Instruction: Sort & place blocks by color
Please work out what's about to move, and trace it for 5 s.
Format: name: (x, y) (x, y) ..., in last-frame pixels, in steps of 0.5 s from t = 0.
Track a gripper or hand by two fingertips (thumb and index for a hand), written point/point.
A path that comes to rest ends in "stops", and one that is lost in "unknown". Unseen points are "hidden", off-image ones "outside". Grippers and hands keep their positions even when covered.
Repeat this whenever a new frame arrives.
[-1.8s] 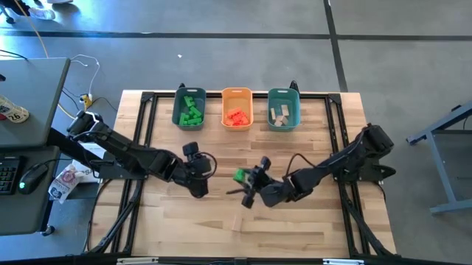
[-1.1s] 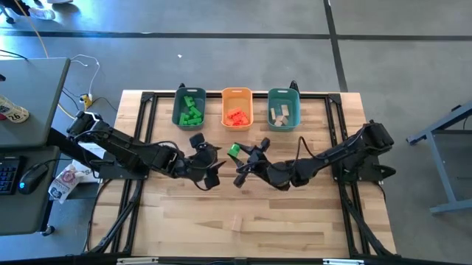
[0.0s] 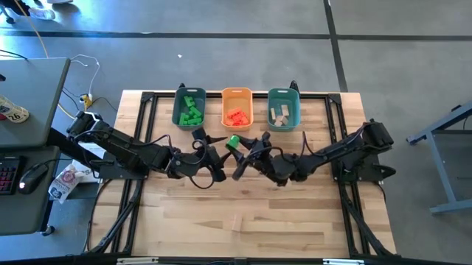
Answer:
green block: (232, 142) (230, 139) (228, 141) (225, 143) (224, 142) (224, 140) (225, 141) (225, 141) (224, 140) (222, 137) (220, 131)
robot's left gripper: (228, 139)/(233, 150) (228, 137)/(234, 148) (229, 136)/(235, 147) (226, 132)/(232, 143) (227, 134)/(232, 142) (227, 133)/(231, 140) (227, 134)/(230, 139) (226, 134)/(229, 138) (226, 133)/(229, 137) (225, 133)/(229, 138) (221, 126)/(225, 130)
robot's right gripper: (228, 142)/(233, 136) (226, 138)/(231, 132) (224, 139)/(229, 133) (220, 144)/(224, 137) (220, 144)/(223, 137) (220, 143)/(224, 137) (219, 147)/(224, 136) (219, 147)/(224, 137) (219, 147)/(224, 136) (219, 148)/(225, 136) (222, 148)/(228, 135)

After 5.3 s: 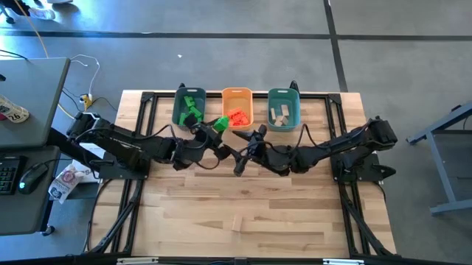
green block: (220, 124) (214, 109) hidden hidden hidden hidden hidden hidden (195, 99) stops
robot's left gripper: (221, 117)/(225, 121) (214, 106)/(218, 109) (198, 99)/(202, 102) (191, 101)/(195, 103) (190, 105)/(193, 108) (188, 109)/(192, 112) (185, 109)/(191, 114) (188, 111)/(194, 117) (193, 123)/(198, 131) (192, 140)/(195, 149) (192, 147)/(194, 156)
robot's right gripper: (224, 148)/(232, 136) (233, 138)/(243, 128) (233, 139)/(243, 129) (229, 149)/(237, 138) (225, 162)/(231, 149) (226, 182)/(227, 168) (230, 197)/(229, 183) (231, 203)/(227, 189) (230, 204)/(226, 189) (235, 217)/(227, 204) (238, 224)/(228, 213)

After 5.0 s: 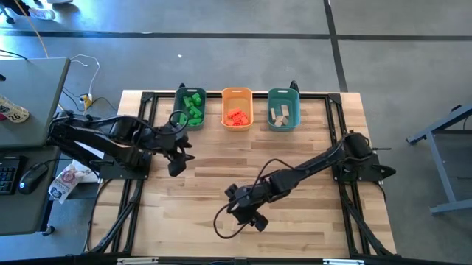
robot's left gripper: (192, 147)/(194, 156) (192, 148)/(194, 157) (192, 148)/(194, 157) (192, 148)/(194, 157) (192, 148)/(194, 157) (192, 148)/(194, 157) (192, 147)/(194, 156) (187, 145)/(189, 154) (182, 147)/(183, 156) (180, 148)/(180, 156) (180, 148)/(179, 156)
robot's right gripper: (238, 224)/(228, 213) (240, 226)/(231, 216) (242, 226)/(233, 217) (241, 225)/(235, 220) (239, 223)/(235, 217) (236, 217)/(233, 212) (231, 200)/(230, 195) (235, 178)/(234, 173) (243, 158)/(243, 153) (256, 138)/(256, 133) (272, 113)/(274, 108)

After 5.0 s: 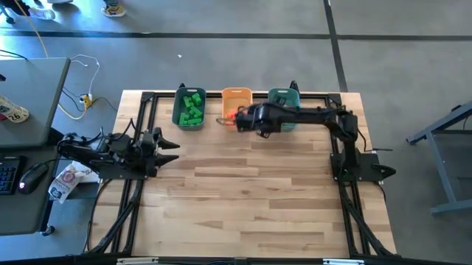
robot's right gripper: (272, 113)/(274, 108) (283, 109)/(287, 105) (278, 112)/(284, 107) (278, 110)/(286, 103) (268, 108)/(276, 98) (259, 119)/(265, 106) (253, 124)/(259, 111) (271, 133)/(275, 121) (287, 139)/(290, 128) (291, 141)/(294, 130) (293, 142)/(296, 132)

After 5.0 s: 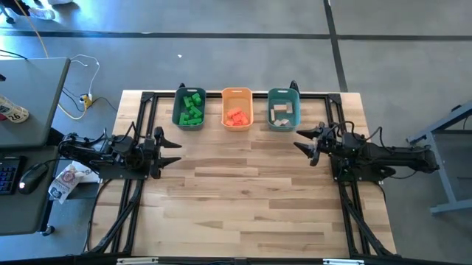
human hand: outside outside outside outside outside outside outside (0, 211)/(4, 202) (10, 182)/(25, 172) (16, 182)/(31, 171) (17, 183)/(32, 172)

